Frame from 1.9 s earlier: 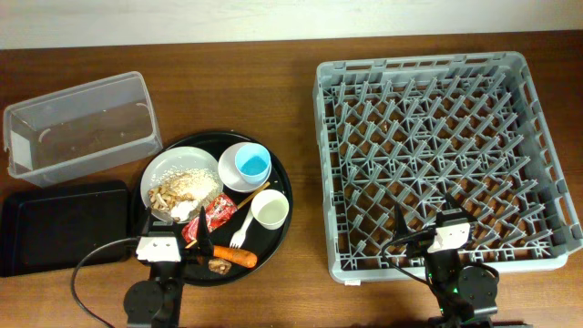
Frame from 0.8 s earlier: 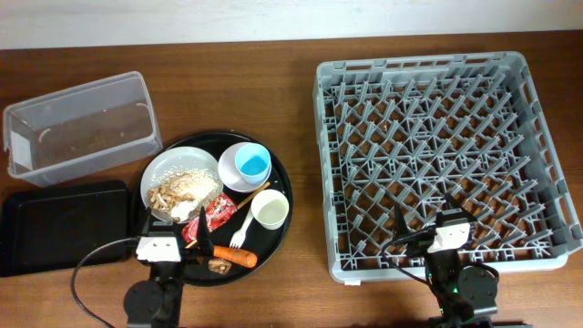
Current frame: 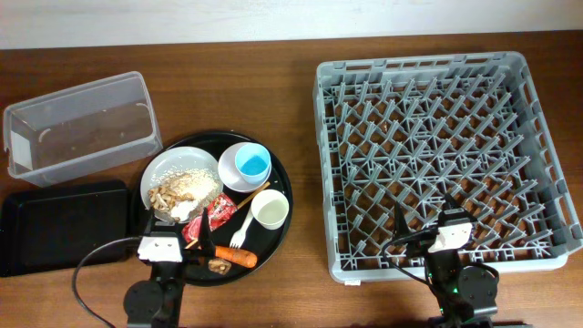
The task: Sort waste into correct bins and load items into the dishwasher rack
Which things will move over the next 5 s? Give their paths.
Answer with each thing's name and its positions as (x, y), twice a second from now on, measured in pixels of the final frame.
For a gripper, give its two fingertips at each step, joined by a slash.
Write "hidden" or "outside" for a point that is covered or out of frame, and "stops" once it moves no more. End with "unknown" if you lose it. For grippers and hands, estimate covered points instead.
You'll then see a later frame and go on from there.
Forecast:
red wrapper: (210, 217) (210, 217) (210, 217) (213, 218) (215, 212) (177, 159) (130, 111) (126, 140) (118, 148) stops
robot's left gripper: (152, 207)/(202, 208) (151, 208)/(202, 211) (157, 199)/(206, 200) (191, 215)/(220, 216) (209, 218)/(209, 218) (177, 159)/(177, 159) (103, 124)/(116, 120) (153, 172)/(179, 166) (175, 213)/(198, 209) (179, 206)/(192, 204) (185, 213)/(185, 213)

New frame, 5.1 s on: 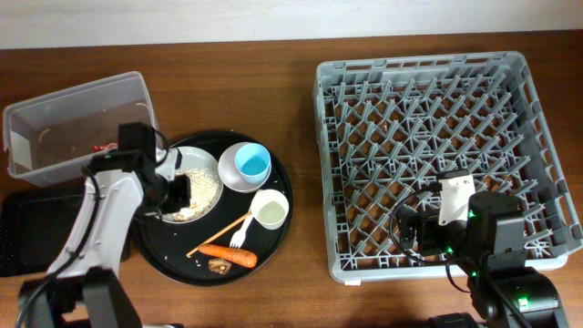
blue cup: (252, 162) (252, 162) (252, 162) (252, 162) (250, 156) (244, 142) (280, 153) (327, 169) (345, 175) (344, 174) (372, 168)
pink bowl: (244, 168) (244, 168) (244, 168) (244, 168) (247, 169) (255, 171) stops
robot's left gripper: (182, 206)/(182, 206) (139, 123)/(139, 123) (108, 133)/(130, 129) (160, 127)/(183, 124) (232, 155)/(252, 158) (231, 157)/(231, 157) (293, 152)/(293, 152) (327, 170)/(327, 170) (334, 176)/(334, 176) (334, 175)/(334, 175) (281, 161)/(283, 161)
robot's right gripper: (396, 210)/(443, 202) (396, 210)/(443, 202) (396, 211)/(443, 202) (395, 211)/(441, 203) (395, 211)/(441, 203) (395, 212)/(441, 204) (368, 199)/(405, 174) (345, 215)/(361, 167) (344, 201)/(355, 164) (345, 197)/(354, 166) (358, 181)/(376, 163)

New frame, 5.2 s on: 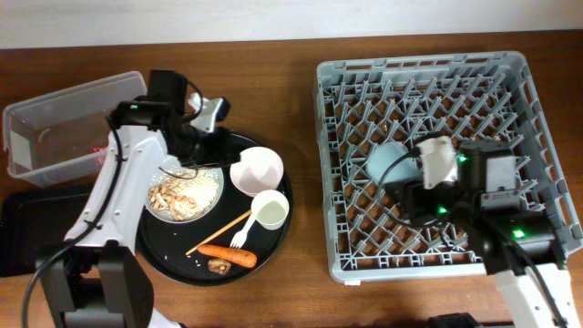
blue cup: (392, 165) (444, 189) (496, 212) (505, 219) (505, 220) (505, 220) hidden hidden hidden hidden (509, 216)
white cup: (270, 209) (270, 209) (270, 209) (270, 209) (270, 209) (276, 175) (292, 156) (314, 163) (335, 169) (431, 163) (505, 161)
robot's left gripper: (238, 158)/(240, 157) (226, 158)/(228, 158) (226, 159)/(228, 158) (220, 171)/(230, 169) (248, 196)/(261, 198) (251, 193)/(251, 193) (285, 146)/(285, 146) (314, 163)/(314, 163) (313, 164)/(314, 165) (246, 166)/(247, 166) (238, 166)/(238, 166)
robot's right gripper: (387, 186)/(411, 178) (503, 197)/(529, 212) (496, 199)/(534, 228) (450, 173)/(487, 185) (403, 190)/(444, 185) (404, 190)/(445, 184) (376, 187)/(394, 154) (339, 198)/(342, 157) (336, 191)/(339, 166) (427, 150)/(452, 148) (496, 162)/(518, 174)

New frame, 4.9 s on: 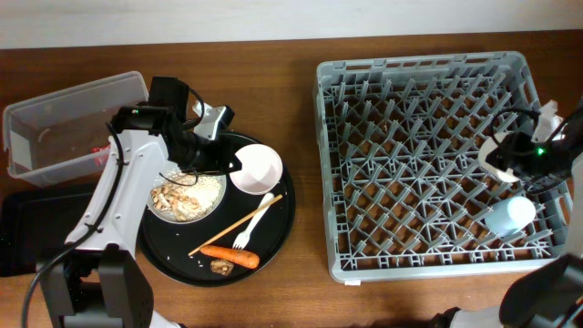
pink bowl: (255, 169) (255, 169) (255, 169) (255, 169) (255, 169) (257, 177) (364, 91) (489, 91) (463, 90) (453, 89) (446, 90)
robot's left gripper: (239, 166)/(239, 166) (238, 166)/(238, 166) (233, 167)/(238, 166) (204, 173)/(213, 172) (163, 180)/(182, 173) stops
robot's right gripper: (491, 160)/(514, 171) (490, 155)/(529, 178) (466, 155)/(500, 177) (313, 165)/(347, 145) (272, 170)/(293, 162) (280, 171)/(281, 170) (405, 82)/(405, 82) (508, 95)/(508, 95) (463, 113)/(467, 112) (469, 120)/(469, 120) (467, 105)/(485, 117)

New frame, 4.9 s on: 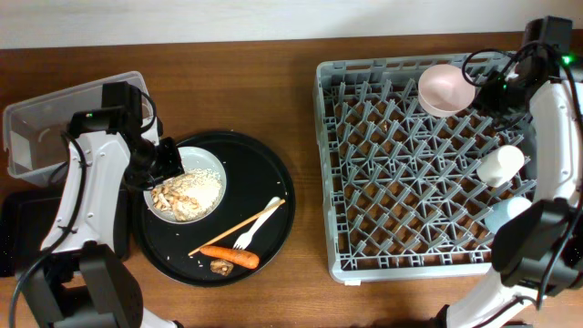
pink bowl: (446, 90) (446, 90) (446, 89) (446, 89) (443, 88) (517, 79) (472, 91) (497, 91) (491, 101) (475, 111) hidden
robot's right gripper: (475, 104)/(495, 116) (458, 107)/(471, 116) (457, 107)/(468, 115) (461, 106)/(471, 113) (463, 104)/(464, 104) (556, 87)/(556, 87) (474, 108)/(476, 108) (504, 98)/(504, 98) (492, 110)/(493, 110) (466, 136)/(470, 135) (434, 132)/(475, 139)

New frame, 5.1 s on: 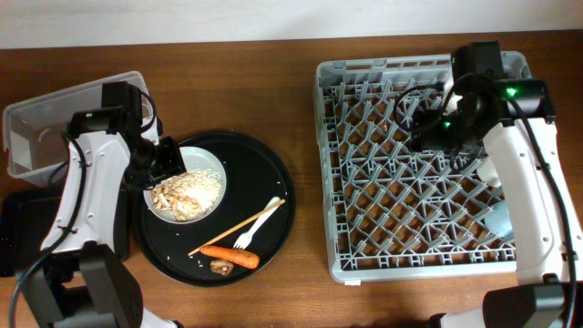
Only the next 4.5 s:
grey plate: (185, 184) (185, 184) (184, 184) (181, 185) (169, 185) (129, 197) (88, 209) (73, 203) (69, 186) (61, 186)
rice and food scraps: (187, 194) (187, 194) (186, 195) (183, 197) (170, 198) (129, 211) (89, 223) (83, 232) stops
white plastic fork: (257, 223) (257, 223) (257, 223) (259, 217) (259, 209) stops
carrot: (231, 256) (231, 256) (232, 255) (237, 251) (243, 244) stops
brown food chunk: (221, 267) (221, 267) (222, 267) (229, 264) (238, 258) stops
robot's left gripper: (161, 180)/(184, 171) (217, 172)/(239, 167) (222, 184)/(234, 181) (220, 185)/(220, 185) (214, 188)/(214, 188) (152, 174)/(152, 174) (108, 172)/(108, 172) (68, 175)/(68, 175) (53, 168)/(53, 168) (53, 169)/(53, 169)
robot's right gripper: (414, 142)/(453, 146) (403, 151)/(443, 154) stops

